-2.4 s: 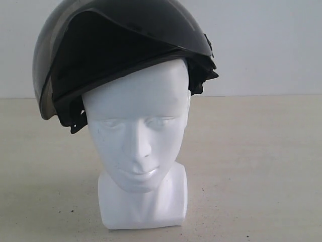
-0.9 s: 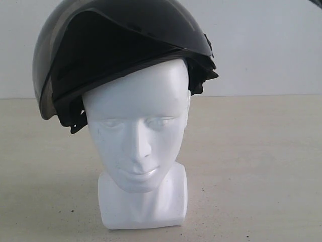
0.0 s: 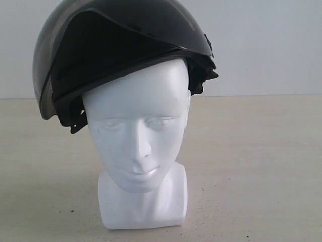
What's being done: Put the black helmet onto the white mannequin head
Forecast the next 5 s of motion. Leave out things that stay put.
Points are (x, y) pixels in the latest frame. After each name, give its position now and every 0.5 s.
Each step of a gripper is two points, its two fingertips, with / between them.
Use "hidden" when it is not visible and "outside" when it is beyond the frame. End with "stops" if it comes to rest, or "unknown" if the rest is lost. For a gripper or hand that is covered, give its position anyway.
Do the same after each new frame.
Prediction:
left gripper: outside outside outside outside (61, 102)/(60, 105) (69, 115)/(68, 118) (70, 103)/(69, 106) (71, 96)/(70, 99) (71, 88)/(71, 91) (71, 80)/(71, 83) (70, 69)/(70, 72)
right gripper: outside outside (263, 51)/(266, 58) (226, 50)/(228, 55) (200, 37)/(201, 41) (183, 16)/(185, 20) (178, 14)/(180, 18) (173, 9)/(175, 13) (169, 4)/(171, 8) (164, 0)/(166, 3) (156, 0)/(158, 0)

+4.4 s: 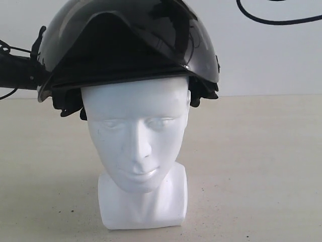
black helmet with tinted visor: (128, 53) (128, 53) (127, 64) (127, 77) (128, 81) (138, 84) (141, 88) (136, 89) stops
left gripper: (71, 83)/(71, 86) (71, 71)/(71, 74) (74, 56)/(74, 59) (78, 41)/(78, 44) (66, 35)/(66, 38) (95, 31)/(92, 32) (101, 50)/(98, 52) (68, 4)/(65, 4) (47, 50)/(45, 55) (36, 55)/(34, 60) (34, 59)/(32, 64)
right gripper: (165, 0)/(167, 4) (157, 0)/(159, 1) (137, 4)/(140, 8) (114, 10)/(117, 18) (143, 24)/(146, 32) (197, 20)/(201, 29) (200, 21)/(205, 32) (201, 46)/(206, 58) (192, 19)/(196, 30) (220, 28)/(222, 36) (228, 47)/(231, 54)

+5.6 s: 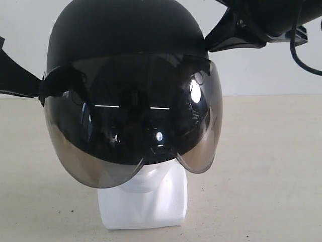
left gripper: (42, 89)/(40, 93) (48, 76)/(46, 80) (50, 50)/(48, 55) (51, 37)/(48, 45) (54, 56)/(51, 63) (57, 73)/(54, 79) (59, 87)/(55, 93) (60, 101)/(57, 107) (59, 108)/(55, 115) (55, 106)/(52, 114) (35, 100)/(32, 107)
right gripper: (205, 42)/(207, 49) (194, 17)/(196, 27) (192, 15)/(195, 28) (172, 13)/(175, 28) (145, 28)/(147, 42) (129, 47)/(131, 62) (131, 74)/(135, 90) (134, 101)/(138, 118) (138, 120)/(144, 137) (168, 91)/(173, 106) (201, 48)/(203, 60)

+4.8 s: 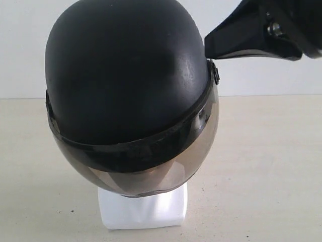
left gripper: outside (40, 93)/(38, 100) (50, 74)/(48, 80) (53, 51)/(51, 56) (54, 56)/(52, 60) (54, 60)/(51, 65) (50, 71)/(48, 76) outside outside outside outside
right gripper: (205, 41)/(207, 55) (203, 54)/(205, 64) (210, 64)/(212, 72) (210, 79)/(212, 87) (212, 76)/(214, 85) (213, 72)/(215, 81) (210, 67)/(213, 76) outside outside outside outside

